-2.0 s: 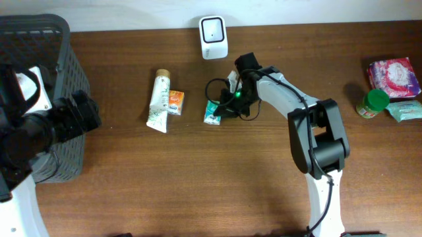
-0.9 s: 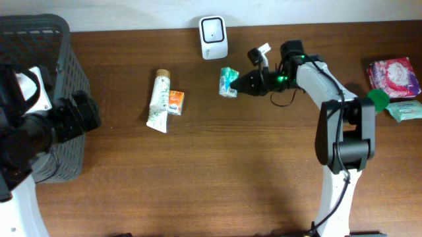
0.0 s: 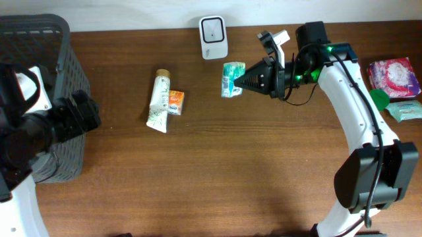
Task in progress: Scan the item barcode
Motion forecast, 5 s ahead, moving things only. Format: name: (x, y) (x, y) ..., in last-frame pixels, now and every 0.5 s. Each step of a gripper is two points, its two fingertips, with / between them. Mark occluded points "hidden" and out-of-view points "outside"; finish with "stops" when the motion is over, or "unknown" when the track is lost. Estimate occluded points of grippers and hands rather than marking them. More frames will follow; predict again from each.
teal tissue packet: (233, 80) (233, 80) (233, 82) (233, 82) (233, 85) (243, 93) (257, 103) hidden hidden hidden hidden
robot's right gripper: (236, 81)/(236, 81) (235, 82)/(235, 82) (236, 83)/(236, 83) (236, 84)/(236, 84) (236, 86)/(236, 86) (252, 90)/(252, 90) (254, 106)/(254, 106) (246, 45)/(246, 45) (229, 13)/(229, 13) (222, 25)/(222, 25) (223, 29)/(224, 29)

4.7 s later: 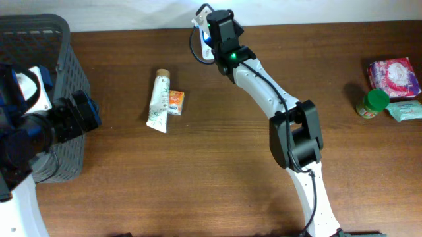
teal tissue packet: hidden hidden (349, 63) (353, 72) (358, 81) (359, 85) stops
orange tissue packet: (175, 103) (175, 103) (175, 103) (175, 103) (175, 103) (175, 103) (175, 103) (214, 112) (221, 103) (219, 88) (222, 70)
robot's right gripper: (222, 22)/(222, 22) (241, 24)/(241, 24) (351, 62)/(352, 62) (353, 77)/(371, 84) (242, 66)/(261, 69) (174, 88)/(192, 89) (175, 103)/(186, 105) (209, 115)/(210, 115) (226, 117)/(238, 118) (218, 109)/(218, 109) (227, 71)/(227, 71)

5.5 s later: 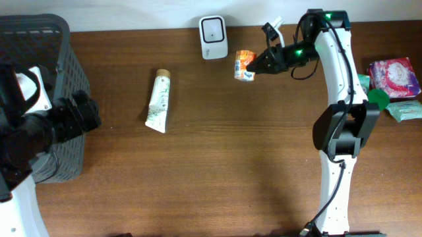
orange tissue packet: (245, 66) (237, 81) (243, 93) (249, 89) (239, 98) (236, 102) (235, 102) (259, 81) (263, 94) (238, 35) (224, 3)
robot's right gripper: (248, 68)/(248, 68) (240, 82)/(240, 82) (247, 96)/(247, 96) (254, 89)/(254, 89) (250, 94)/(250, 94) (240, 102)/(240, 102) (240, 102)/(240, 102) (261, 83)/(261, 83) (266, 93)/(266, 93) (240, 31)/(241, 31) (219, 17)/(220, 17)

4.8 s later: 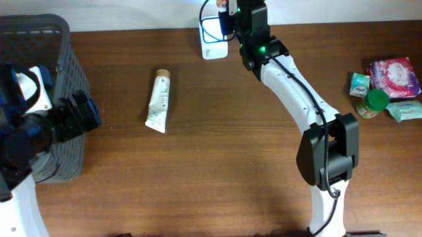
orange tissue packet: (224, 3) hidden hidden hidden (349, 68) stops
white tube with gold cap: (159, 101) (159, 101) (159, 101) (159, 101) (159, 101) (159, 101) (159, 101) (160, 101) (173, 102) (200, 105) (207, 105)
robot's right gripper: (227, 2)/(228, 2) (221, 25)/(221, 25) (244, 25)/(244, 24) (352, 56)/(357, 56) (292, 58)/(315, 66) (212, 74)/(233, 78) (177, 83)/(204, 83) (145, 103)/(173, 100) (167, 117)/(179, 115) (191, 113)/(219, 104) (193, 113)/(214, 101)

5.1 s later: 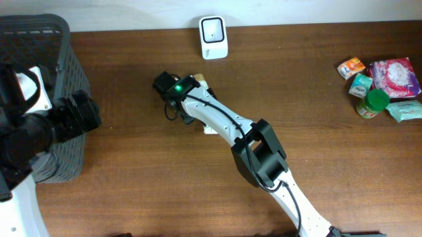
white tube with gold cap: (207, 105) (209, 106) (224, 109) (244, 109) (248, 109) (249, 109) (229, 82) (206, 53) (202, 53) (204, 55) (247, 91)
robot's right gripper: (195, 114)/(214, 104) (207, 109)/(208, 107) (228, 109)/(229, 109) (261, 105)/(280, 105) (237, 104)/(263, 98) (248, 115)/(249, 115) (228, 88)/(228, 88) (202, 63)/(202, 63) (200, 62)/(200, 62) (202, 65)/(202, 65) (245, 92)/(245, 92)

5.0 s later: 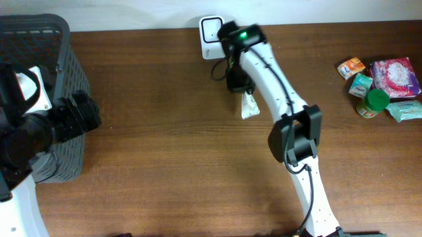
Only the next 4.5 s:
white tube with gold cap: (247, 91) (237, 103) (236, 106) (228, 88) (217, 51) (251, 41) (319, 59) (349, 84) stops
robot's right gripper: (245, 92)/(245, 92) (225, 114)/(241, 109) (233, 96)/(257, 91) (232, 108)/(233, 108) (214, 47)/(214, 47) (233, 46)/(233, 46) (351, 56)/(351, 56) (342, 56)/(371, 70) (313, 54)/(352, 62) (323, 143)/(368, 144)

